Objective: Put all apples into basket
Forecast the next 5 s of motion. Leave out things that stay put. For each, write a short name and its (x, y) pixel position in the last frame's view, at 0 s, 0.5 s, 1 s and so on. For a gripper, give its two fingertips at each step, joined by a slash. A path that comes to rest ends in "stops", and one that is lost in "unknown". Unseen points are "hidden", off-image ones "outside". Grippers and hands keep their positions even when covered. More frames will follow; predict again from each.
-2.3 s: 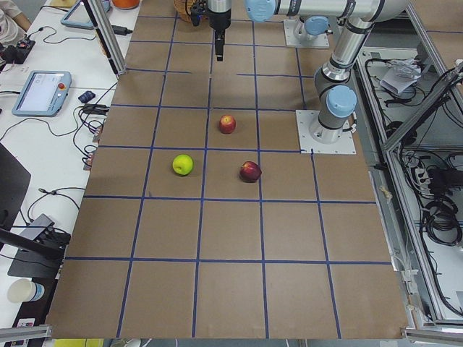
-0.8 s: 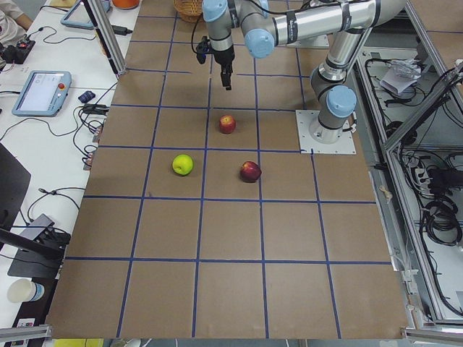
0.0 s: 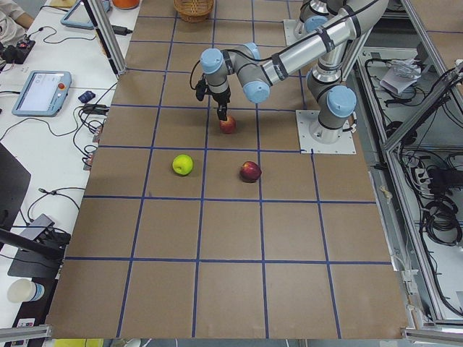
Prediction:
red-yellow apple: (227, 124) (227, 124) (227, 124) (223, 113) (217, 91) (213, 68) stops
robot's left gripper: (226, 120)/(228, 103) (225, 127)/(227, 111) (227, 131)/(228, 115) (224, 129)/(225, 116) (215, 88)/(216, 76) (213, 70)/(213, 58) (214, 73)/(215, 60) (208, 71)/(210, 57) (215, 100)/(217, 85) (235, 144)/(229, 126) (252, 169)/(242, 152)
robot's right gripper: outside outside outside outside outside outside outside (231, 7)/outside (222, 18)/(226, 9) (215, 42)/(220, 32) (214, 60)/(218, 50)

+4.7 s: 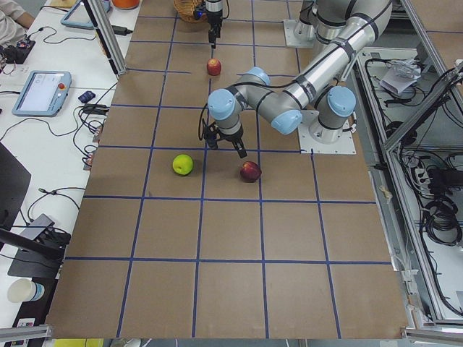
red-yellow apple: (214, 67) (214, 67) (214, 67) (214, 67) (208, 41) (202, 14) hidden hidden hidden hidden hidden
dark red apple: (250, 171) (250, 171) (250, 171) (250, 173) (241, 159) (231, 145) (222, 121) (215, 89) (210, 71) (201, 63) (192, 60)
robot's left gripper: (242, 154)/(234, 136) (255, 172)/(244, 156) (257, 177)/(245, 161) (254, 180)/(244, 166) (251, 180)/(241, 167) (239, 165)/(231, 151) (220, 120)/(217, 106) (215, 87)/(212, 75) (209, 73)/(205, 62) (208, 70)/(202, 56) (200, 79)/(197, 65)
robot's right gripper: (214, 49)/(219, 40) (213, 63)/(218, 53) (212, 70)/(216, 60) (213, 73)/(217, 63) (211, 66)/(214, 58) (199, 24)/(204, 17) outside outside (195, 5)/outside (195, 5)/outside outside

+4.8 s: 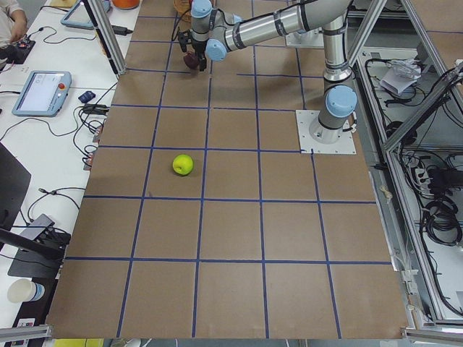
dark red apple: (192, 60) hidden (186, 59) (184, 59) (183, 59) (184, 59) (184, 58) (185, 55) (189, 36) (192, 18) (195, 2)
green apple: (182, 165) (182, 165) (182, 165) (182, 165) (182, 165) (182, 165) (181, 157) (180, 145) (189, 117) (198, 89) (205, 65)
robot's left gripper: (202, 71)/(197, 57) (200, 101)/(199, 86) (193, 147)/(196, 128) (182, 163)/(190, 146) (181, 169)/(191, 152) (183, 172)/(194, 156) (182, 171)/(193, 155) (178, 153)/(187, 141) (194, 119)/(198, 107) (204, 80)/(203, 69) (211, 70)/(209, 60)
robot's right gripper: outside (196, 8)/outside (192, 24)/(197, 16) (189, 41)/(193, 32) (187, 52)/(190, 44) (186, 57)/(189, 49) (184, 62)/(187, 53) (185, 64)/(188, 56) (181, 50)/(185, 42) (180, 3)/outside outside

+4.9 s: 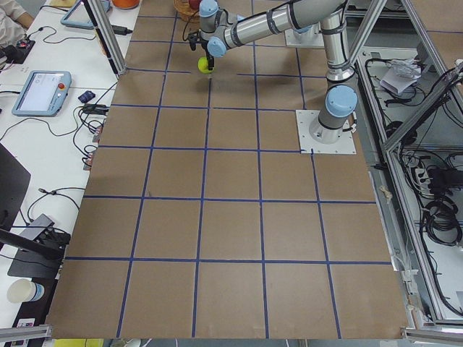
robot's left gripper: (210, 71)/(209, 60) (205, 65)/(203, 51) (200, 44)/(201, 30) (216, 53)/(218, 39) (222, 61)/(222, 46) (216, 56)/(215, 42) stops
robot's right gripper: outside outside outside outside outside (187, 19)/(194, 10) (188, 47)/(198, 38) (189, 57)/(202, 49) (194, 64)/(206, 56) (196, 67)/(208, 60) (201, 71)/(213, 63)

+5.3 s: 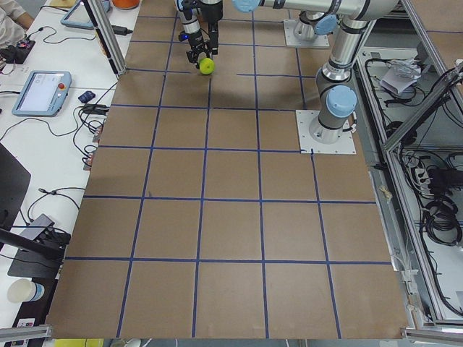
green apple: (206, 67) (200, 39) (195, 14) hidden hidden (195, 10) stops
robot's right gripper: (199, 70)/(210, 63) (193, 50)/(203, 43) (189, 12)/(197, 5) outside (189, 1)/outside outside outside outside outside outside outside

